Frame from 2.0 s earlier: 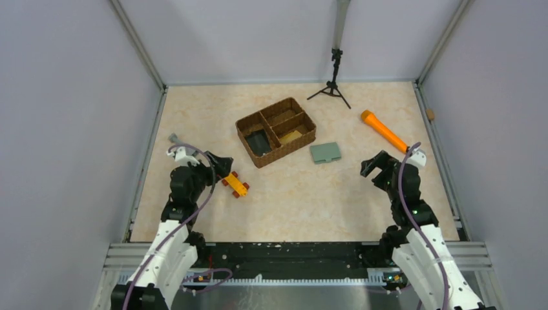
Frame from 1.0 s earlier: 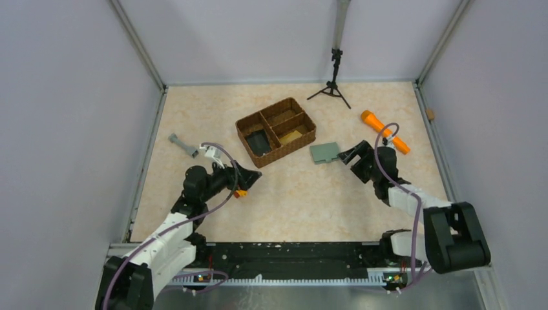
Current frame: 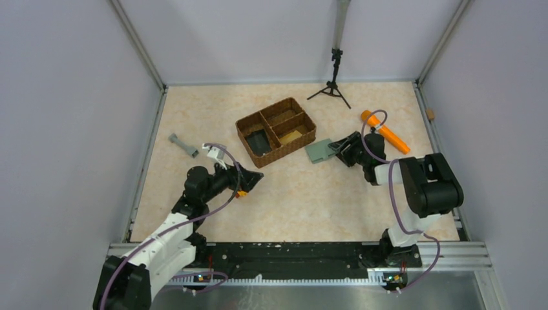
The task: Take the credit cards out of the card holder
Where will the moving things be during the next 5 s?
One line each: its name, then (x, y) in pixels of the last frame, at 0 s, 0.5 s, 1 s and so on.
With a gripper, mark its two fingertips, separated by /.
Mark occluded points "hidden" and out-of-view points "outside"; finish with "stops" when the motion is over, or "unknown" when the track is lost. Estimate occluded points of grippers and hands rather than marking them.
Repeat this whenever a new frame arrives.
green card holder: (320, 151) (314, 149) (309, 148) (308, 149) (312, 150) (315, 160) (315, 162) (315, 162) hidden (312, 159) (318, 150)
robot's left gripper: (247, 170)/(262, 174) (248, 170)/(262, 174) (248, 170)/(262, 174) (248, 169)/(263, 174) (257, 170)/(273, 178) (284, 159)/(304, 175) (301, 159)/(318, 179) (308, 170)/(309, 171) (301, 169)/(302, 170) (305, 167)/(305, 168) (313, 160)/(313, 161)
robot's right gripper: (329, 145)/(334, 152) (325, 142)/(328, 146) (320, 139)/(322, 141) (321, 143)/(321, 143) (325, 142)/(325, 142) (329, 157)/(329, 157) (328, 157)/(328, 157) (327, 153)/(329, 158) (335, 142)/(344, 156) (327, 153)/(333, 155) (330, 153)/(329, 152)

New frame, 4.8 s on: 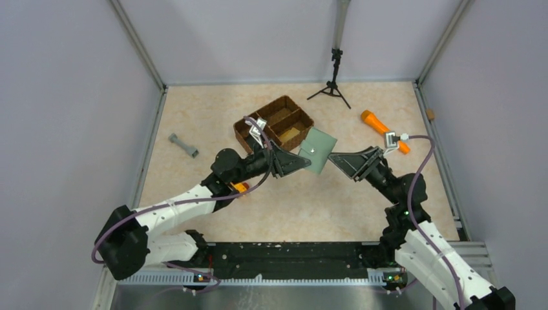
green card holder: (317, 150) (322, 151) (325, 150) (326, 152) (326, 154) (326, 155) (325, 158) (325, 161) stops
robot's left gripper: (310, 160)/(310, 161) (315, 161)/(315, 161) (300, 150)/(310, 152) (300, 148)/(314, 153) (312, 152)/(324, 159) (320, 153)/(322, 155) (317, 154)/(317, 154) (299, 156)/(306, 158) (310, 157)/(322, 165) (319, 158)/(319, 158) (315, 157)/(315, 157)

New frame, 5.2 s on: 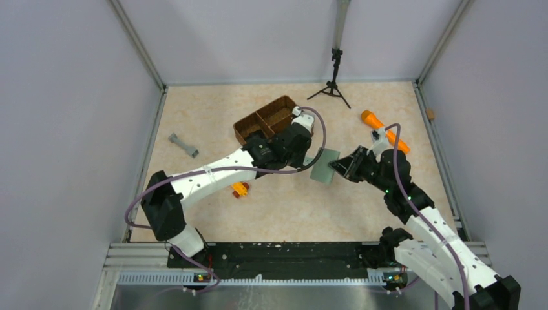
green card holder: (325, 165) (324, 165) (319, 166) (318, 167) (317, 168) (311, 175) (299, 187) (295, 188) (287, 188) stops
robot's left gripper: (301, 157)/(301, 157) (271, 169)/(290, 173) (294, 164)/(310, 171) (294, 158)/(301, 159) (300, 162)/(305, 163) (299, 166)/(299, 166) (293, 173)/(293, 173) (280, 178)/(280, 178) (260, 187)/(260, 187) (258, 192)/(258, 192) (260, 193)/(260, 193)
robot's right gripper: (330, 163)/(331, 163) (330, 163)/(331, 163) (325, 164)/(326, 164) (324, 165)/(325, 165) (323, 165)/(324, 165) (319, 166)/(331, 170) (319, 174)/(330, 176) (316, 187)/(327, 189) (312, 190)/(320, 192) (306, 191)/(313, 193) (299, 190)/(302, 192)

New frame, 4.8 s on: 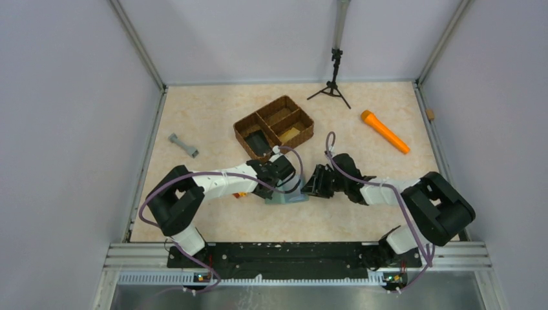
green card holder: (285, 190) (285, 188) (298, 185) (303, 190) stops
robot's left gripper: (260, 192)/(260, 192) (262, 196)/(262, 196) (267, 191)/(279, 195) (289, 190)/(306, 193) (298, 188)/(313, 188) (299, 187)/(312, 187) (301, 190)/(310, 190) (305, 189)/(308, 189) (308, 189)/(312, 189) stops
robot's right gripper: (301, 191)/(305, 192) (298, 188)/(298, 188) (311, 183)/(311, 183) (318, 190)/(319, 190) (313, 188)/(318, 188) (314, 189)/(316, 189) (314, 190)/(318, 190) (312, 198)/(323, 198) stops

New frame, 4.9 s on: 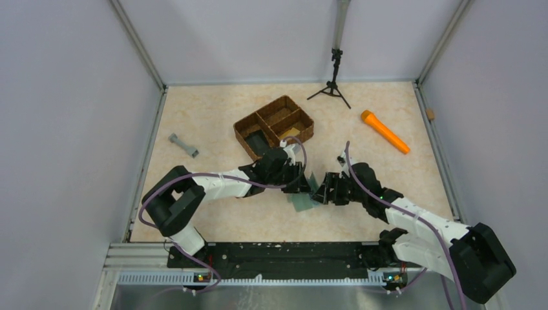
green card holder: (304, 194) (306, 194) (307, 190) (310, 186) (311, 185) (311, 185) (311, 186) (312, 184) (314, 180) (316, 170) (312, 167)
robot's left gripper: (309, 191)/(313, 191) (310, 191)/(315, 191) (311, 190)/(316, 190) (306, 189)/(313, 189) (284, 189)/(300, 189) (286, 187)/(289, 187) (288, 186)/(288, 186) (295, 186)/(295, 186) (284, 186)/(291, 186) (278, 180)/(291, 180) (283, 175)/(294, 175)
robot's right gripper: (312, 197)/(323, 197) (313, 197)/(323, 197) (316, 194)/(321, 194) (324, 190)/(324, 190) (325, 191)/(325, 191) (322, 191)/(328, 192) (321, 192)/(328, 193) (318, 186)/(323, 187) (323, 184)/(323, 184) (324, 175)/(325, 175) (321, 172)/(321, 172)

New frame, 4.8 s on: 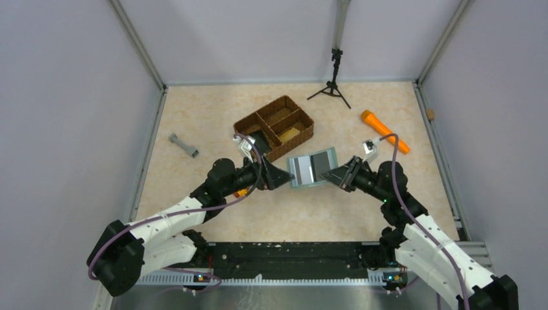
green card holder: (313, 168) (312, 165) (307, 168) (302, 174) (304, 180) (304, 192) (303, 199) (301, 203) (301, 204) (300, 205) (296, 204)
robot's left gripper: (283, 175)/(294, 176) (289, 173)/(292, 173) (291, 171)/(291, 171) (292, 172)/(292, 173) (295, 176)/(296, 176) (296, 188)/(297, 188) (286, 202)/(287, 202) (281, 203)/(282, 203) stops
robot's right gripper: (321, 173)/(322, 173) (321, 171)/(321, 171) (320, 171)/(321, 171) (320, 171)/(331, 173) (314, 178)/(328, 180) (315, 191)/(329, 195) (313, 192)/(324, 197) (313, 196)/(323, 201) (307, 201)/(318, 205) (304, 202)/(315, 206) (299, 202)/(309, 206)

